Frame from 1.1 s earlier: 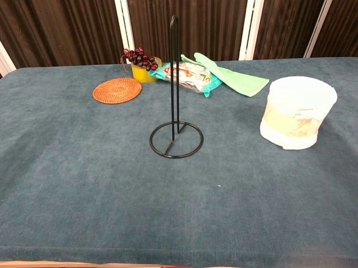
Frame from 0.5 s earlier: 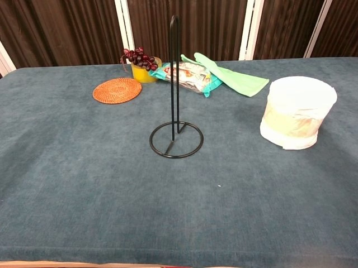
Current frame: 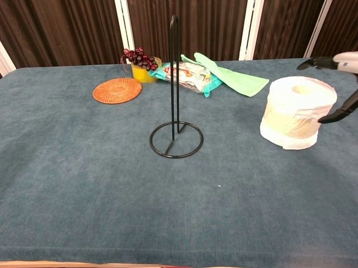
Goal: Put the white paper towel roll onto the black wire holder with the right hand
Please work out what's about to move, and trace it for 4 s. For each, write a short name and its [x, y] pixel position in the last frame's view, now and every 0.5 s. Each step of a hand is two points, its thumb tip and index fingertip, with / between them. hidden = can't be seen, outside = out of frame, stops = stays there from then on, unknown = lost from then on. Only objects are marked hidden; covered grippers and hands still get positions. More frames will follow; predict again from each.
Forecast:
white paper towel roll: [297, 112] [297, 112] [296, 103] [276, 48] [230, 0] [189, 2] [191, 13] [188, 53] [171, 99]
right robot hand: [319, 121]/[297, 69] [301, 122]/[284, 77] [301, 110]/[289, 69] [293, 70]/[282, 21] outside outside [191, 8]/[185, 0] [198, 27]/[188, 0] [227, 37]/[219, 0]

